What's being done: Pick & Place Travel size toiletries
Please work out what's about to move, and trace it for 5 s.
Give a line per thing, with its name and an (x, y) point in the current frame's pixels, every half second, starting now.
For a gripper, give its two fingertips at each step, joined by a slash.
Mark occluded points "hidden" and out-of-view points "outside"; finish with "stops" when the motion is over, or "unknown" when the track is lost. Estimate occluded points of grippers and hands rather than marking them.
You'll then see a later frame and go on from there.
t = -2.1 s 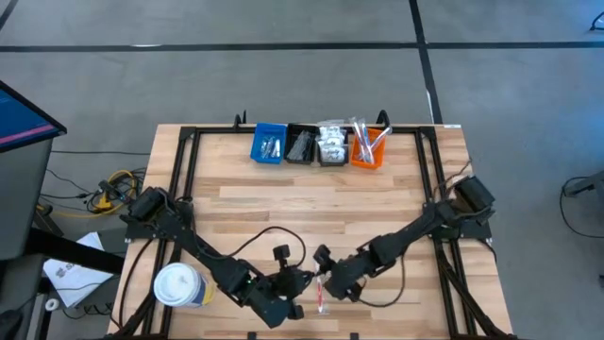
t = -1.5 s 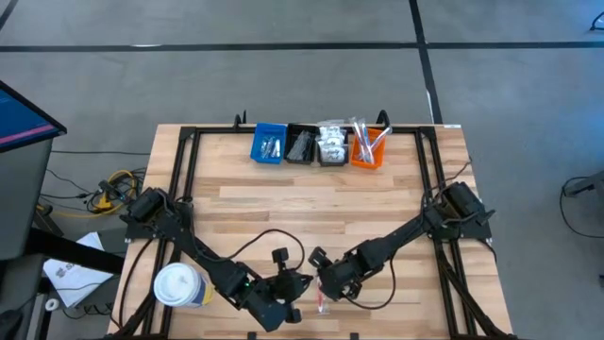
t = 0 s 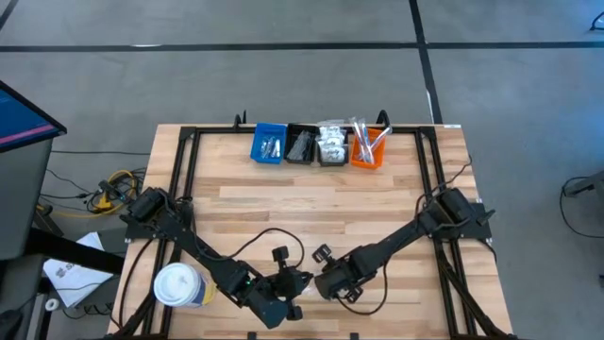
wrapped red toothbrush: (318, 282) (322, 239) (332, 199) (346, 161) (359, 132) (363, 138) stops
robot's right gripper: (328, 276)/(328, 275) (319, 247)/(319, 247) (342, 175)/(342, 175) (354, 131)/(354, 131) (364, 133)/(364, 133) (367, 137)/(367, 137) (370, 139)/(370, 139) (369, 141)/(371, 141) (366, 139)/(375, 137) (366, 164)/(366, 164) (378, 197)/(378, 197)

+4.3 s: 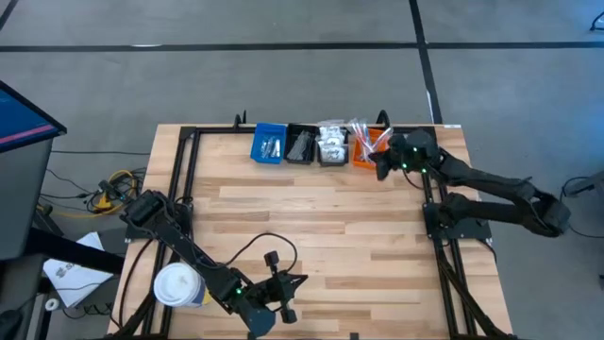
robot's left gripper: (307, 277)/(307, 277) (308, 275)/(308, 275) (311, 272)/(312, 272) (315, 272)/(315, 272) (315, 272)/(315, 272) (320, 271)/(321, 272) (288, 230)/(288, 230) (240, 201)/(240, 201) (235, 202)/(235, 202) (236, 194)/(236, 194) (240, 197)/(240, 197)
robot's right gripper: (368, 154)/(370, 153) (370, 183)/(370, 183) (388, 212)/(388, 212) (390, 218)/(390, 218) (384, 210)/(384, 210) (381, 202)/(381, 202) stops

